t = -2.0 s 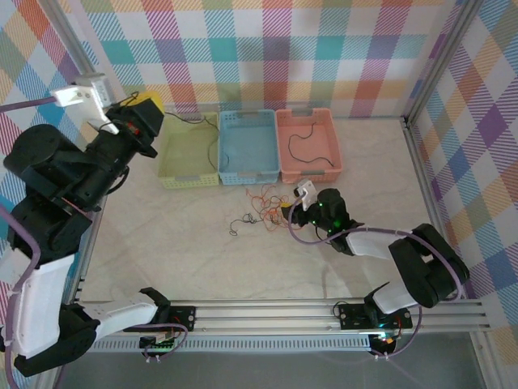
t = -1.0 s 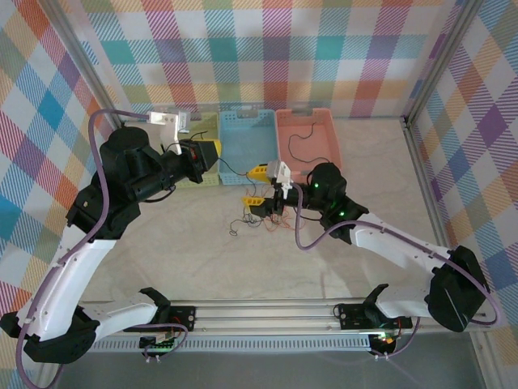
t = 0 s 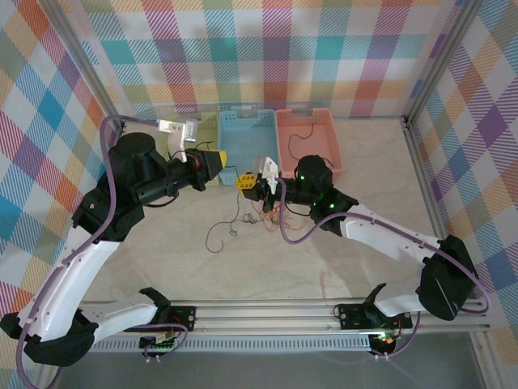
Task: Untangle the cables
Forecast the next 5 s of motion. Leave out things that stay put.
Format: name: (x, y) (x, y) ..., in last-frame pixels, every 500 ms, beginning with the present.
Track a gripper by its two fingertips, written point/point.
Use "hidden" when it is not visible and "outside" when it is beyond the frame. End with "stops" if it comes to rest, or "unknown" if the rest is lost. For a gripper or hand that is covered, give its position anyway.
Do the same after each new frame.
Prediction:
black cable: (227, 199) (239, 190) (241, 190) (252, 160) (257, 140) (256, 136) (255, 147) (260, 151) stops
robot's left gripper: (224, 153)/(225, 153) (220, 160)/(221, 160) (211, 163)/(223, 166) (171, 184)/(198, 190) (175, 218)/(198, 225) (178, 221)/(201, 228) (178, 221)/(201, 228) (184, 215)/(206, 217) (223, 223)/(239, 220) (238, 222)/(252, 221) (241, 229)/(249, 229)
robot's right gripper: (235, 185)/(235, 184) (248, 183)/(248, 182) (252, 181)/(253, 180) (266, 141)/(267, 141) (268, 105)/(269, 104) (262, 123)/(262, 122) (255, 140)/(262, 139) (257, 149)/(267, 147) (281, 180)/(293, 175) (288, 187)/(300, 183) (289, 186)/(301, 181)

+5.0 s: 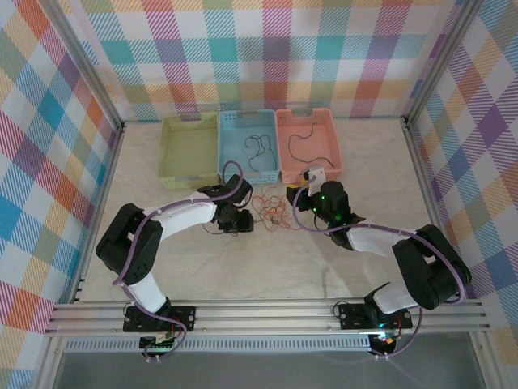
black cable: (254, 219) (254, 219) (254, 219) (254, 219) (254, 219) (254, 219) (253, 215) (251, 213) (249, 211) (247, 208) (238, 201)
robot's left gripper: (240, 229)/(249, 229) (242, 217)/(243, 217) (233, 217)/(243, 217) (231, 230)/(247, 233) (229, 232)/(241, 236) (231, 232)/(231, 232) (228, 209)/(229, 209) (229, 195)/(230, 195) (225, 196)/(225, 196) (225, 193)/(226, 193) (211, 189)/(212, 189)
robot's right gripper: (289, 186)/(301, 181) (284, 187)/(295, 181) (276, 191)/(287, 182) (277, 191)/(288, 183) (278, 192)/(289, 184) (278, 192)/(289, 184) (276, 191)/(287, 183) (251, 228)/(254, 210) (250, 222)/(255, 204) (249, 215)/(252, 207) (250, 207)/(250, 207)

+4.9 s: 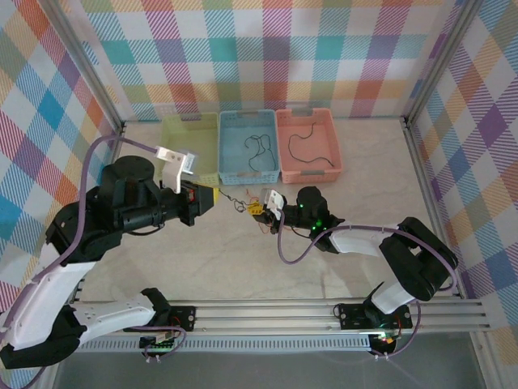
black cable: (244, 205) (214, 191) (194, 194) (226, 207) (263, 210) (262, 214) (262, 216) (262, 216) (261, 216) (258, 215) (255, 227)
robot's left gripper: (218, 191)/(218, 191) (136, 181)/(137, 181) (104, 184)/(105, 184) (145, 214)/(161, 214) (209, 213)/(230, 221) (243, 196)/(261, 211) (252, 191)/(267, 205) (256, 199)/(265, 206) (258, 200)/(259, 200) (253, 196)/(253, 196) (251, 193)/(252, 193)
robot's right gripper: (249, 209)/(249, 208) (260, 202)/(260, 202) (262, 202)/(262, 202) (261, 197)/(261, 197) (261, 199)/(262, 198) (260, 204)/(260, 204) (259, 208)/(260, 208) (259, 209)/(260, 208) (259, 213)/(261, 202) (258, 214)/(262, 199) (255, 215)/(259, 202)

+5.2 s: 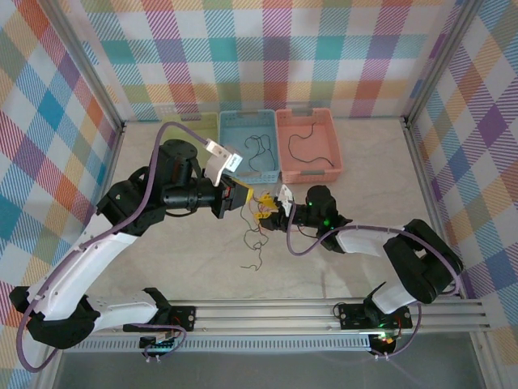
black cable: (253, 235) (241, 203) (238, 148) (252, 145) (251, 151) (246, 159) stops
orange cable: (264, 217) (264, 217) (264, 217) (264, 217) (264, 217) (264, 217) (264, 217) (264, 217) (264, 217) (264, 218) (257, 228)
robot's left gripper: (251, 190)/(252, 191) (237, 166)/(238, 166) (226, 110)/(226, 110) (240, 82)/(241, 82) (244, 118)/(245, 118) (236, 135)/(247, 132) (224, 167)/(236, 166) (207, 209)/(220, 209) (206, 214)/(218, 214) (205, 215)/(217, 215) (212, 216)/(224, 217)
robot's right gripper: (254, 215)/(258, 203) (262, 201)/(271, 191) (276, 193)/(288, 185) (278, 193)/(289, 185) (277, 196)/(289, 188) (277, 195)/(289, 187) (278, 192)/(290, 186) (270, 193)/(281, 188) (263, 199)/(272, 192) (269, 201)/(269, 201) (259, 191)/(260, 190)

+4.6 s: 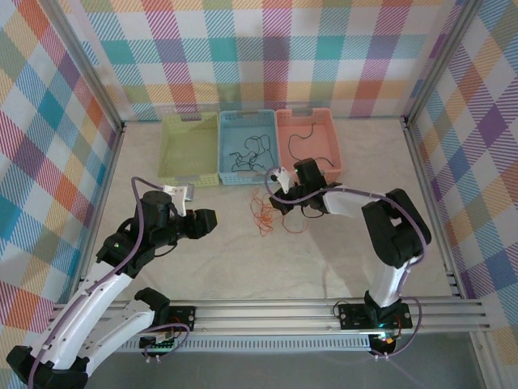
orange cable: (271, 210) (259, 216) (256, 217) (256, 218) (256, 218) (255, 217) (253, 214) (250, 211) (238, 207) (232, 204) (236, 216)
orange cable: (265, 218) (255, 230) (257, 232) (257, 238) (255, 238) (255, 234) (251, 230) (248, 228) (231, 223) (224, 215) (224, 228)
robot's left gripper: (205, 215)/(217, 215) (216, 215)/(228, 216) (231, 209)/(246, 213) (235, 205)/(249, 209) (240, 204)/(252, 209) (240, 204)/(252, 206) (239, 202)/(247, 203) (231, 191)/(239, 192) (216, 191)/(224, 191) (205, 189)/(212, 188) (197, 186)/(202, 185)
robot's right gripper: (269, 200)/(269, 200) (256, 194)/(256, 194) (254, 205)/(254, 204) (254, 205)/(254, 205) (254, 206)/(254, 205) (255, 206)/(255, 206) (254, 208)/(254, 207) (254, 211)/(254, 211) (255, 213)/(255, 212) (257, 212)/(257, 211) (260, 210)/(260, 210)

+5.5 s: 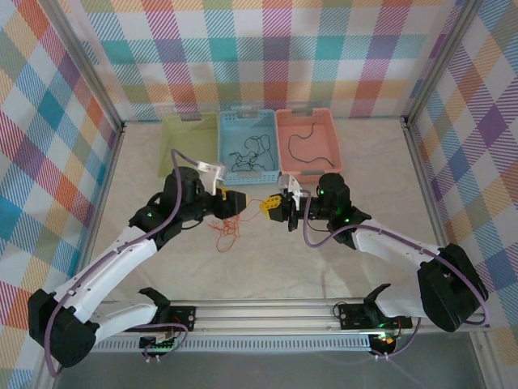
orange cable: (236, 216) (237, 216) (239, 210) (242, 199) (245, 176) (250, 178) (256, 178) (262, 177) (257, 157) (251, 142) (234, 117)
orange cable: (227, 232) (227, 233) (228, 231) (234, 227) (249, 217) (250, 219) (241, 211) (262, 220) (255, 221) (254, 223) (249, 238)
robot's left gripper: (234, 193)/(247, 197) (237, 204)/(251, 209) (241, 206)/(246, 208) (240, 186)/(241, 186) (240, 164)/(240, 164) (248, 168)/(248, 168) (258, 168)/(258, 168) (267, 161)/(268, 161) (260, 127)/(261, 127) (241, 102)/(241, 102) (219, 74)/(219, 74)
robot's right gripper: (260, 208)/(260, 207) (260, 207)/(261, 207) (260, 208)/(261, 207) (259, 213)/(263, 198) (260, 213)/(263, 197) (253, 221)/(255, 206) (247, 217)/(249, 207) (247, 215)/(248, 209) (247, 218)/(248, 213) stops

